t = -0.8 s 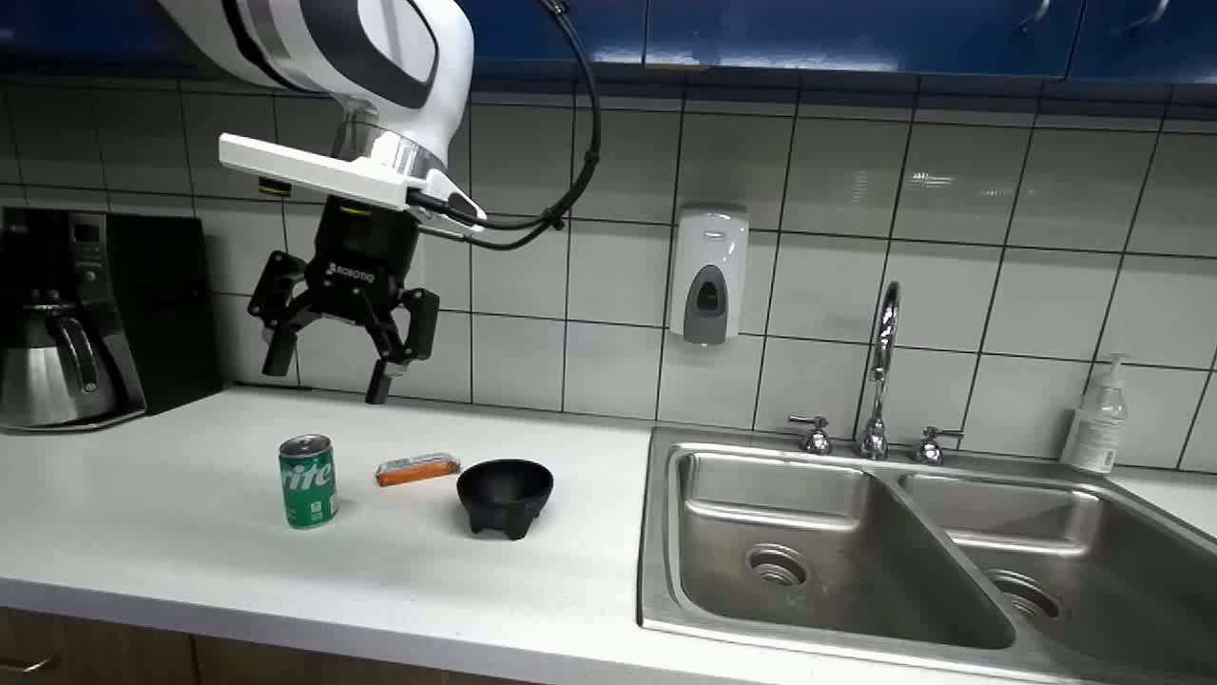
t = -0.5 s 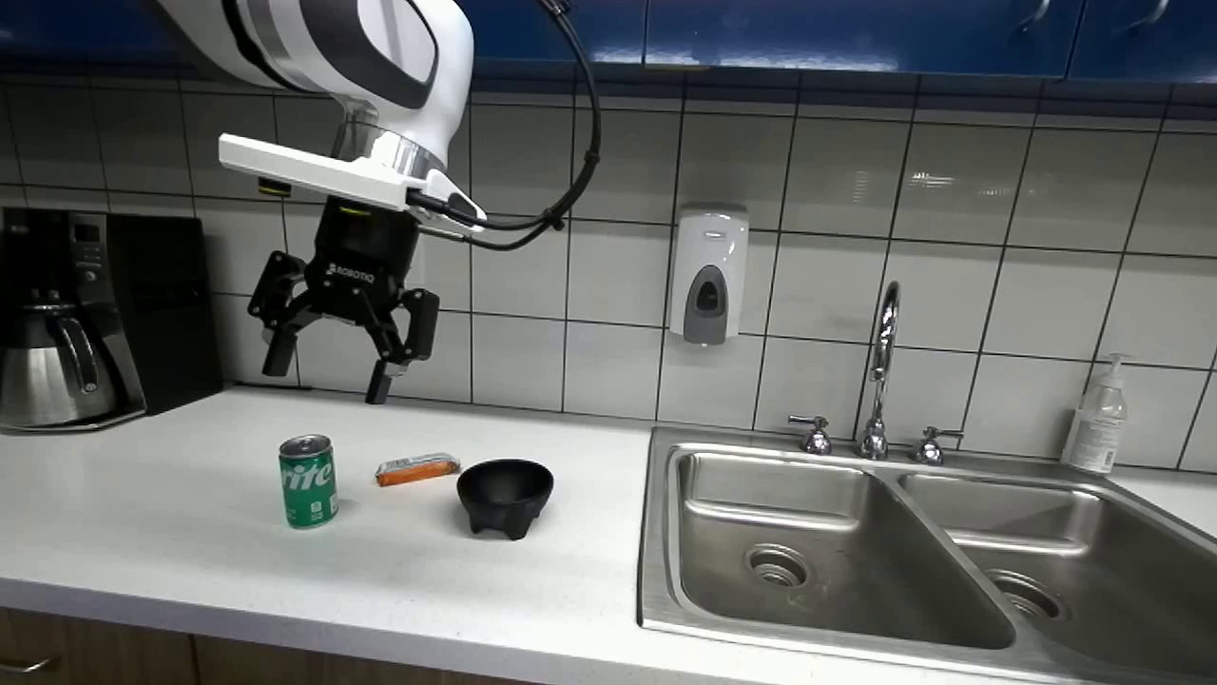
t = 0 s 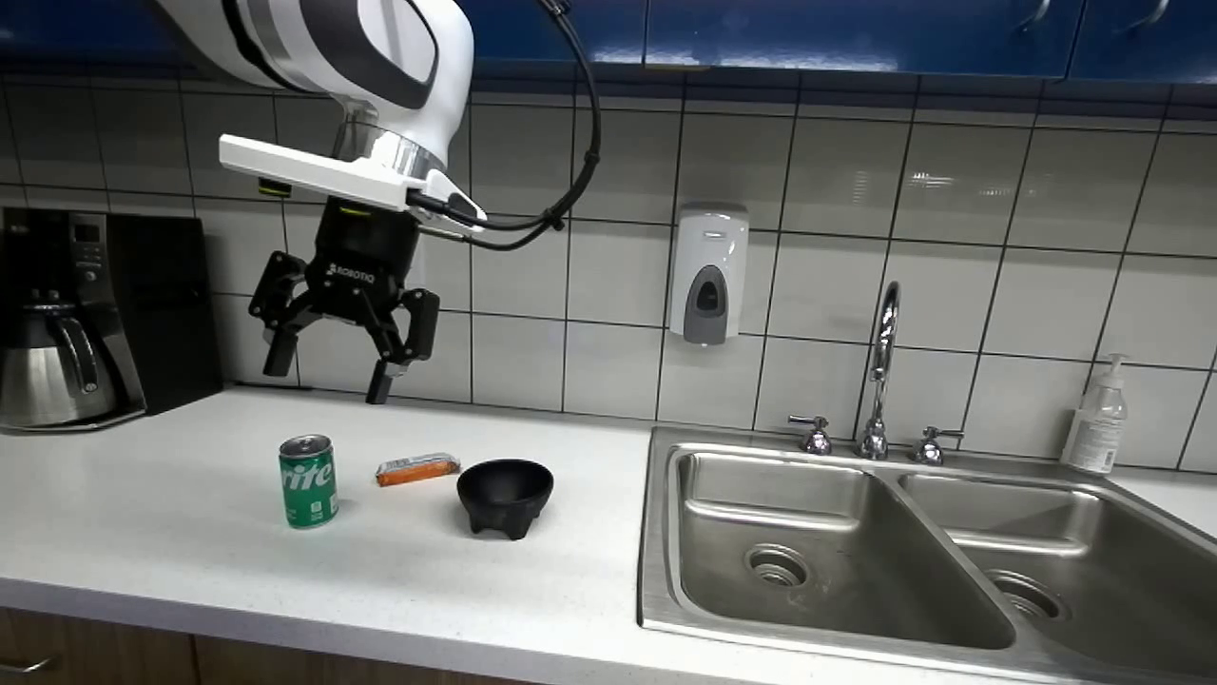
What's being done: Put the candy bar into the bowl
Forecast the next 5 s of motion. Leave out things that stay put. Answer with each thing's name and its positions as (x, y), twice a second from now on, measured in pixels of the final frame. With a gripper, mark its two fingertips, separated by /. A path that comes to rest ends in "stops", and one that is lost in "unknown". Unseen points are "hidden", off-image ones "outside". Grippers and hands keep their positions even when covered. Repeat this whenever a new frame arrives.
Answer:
gripper: (373, 403)/(278, 378) (373, 414)/(295, 386) (375, 425)/(311, 400) (379, 437)/(328, 412) (399, 437)/(356, 413) (412, 443)/(377, 419) (412, 454)/(381, 431) (420, 468)/(392, 444) (424, 476)/(397, 453) (421, 478)/(401, 460) (418, 477)/(405, 466)

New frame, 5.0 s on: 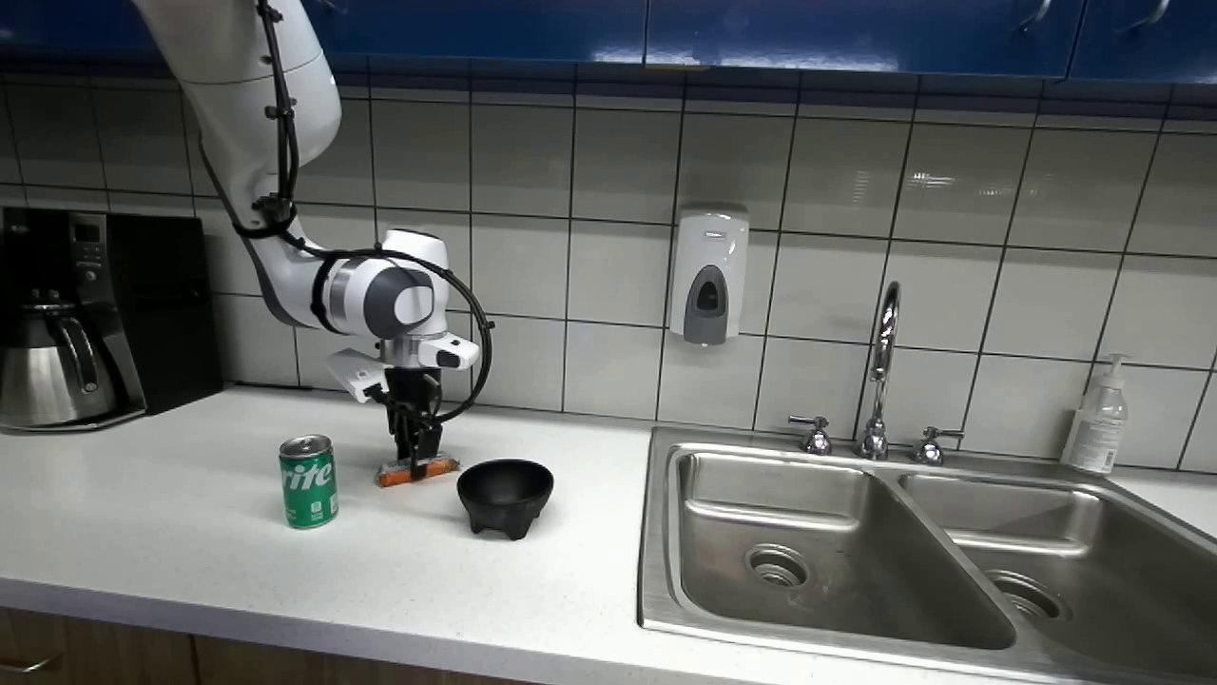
orange and silver candy bar: (416, 468) (418, 452) (415, 421) (427, 415) (446, 421) (464, 436) (473, 457) (482, 475) (491, 485) stops
gripper: (418, 477)/(405, 466) (419, 462)/(406, 451) (416, 429)/(403, 418) (425, 419)/(411, 406) (446, 431)/(434, 417) (462, 447)/(451, 431) (471, 469)/(461, 452) (472, 486)/(462, 467) (476, 489)/(457, 453) (458, 468)/(435, 433) (394, 453)/(356, 420)

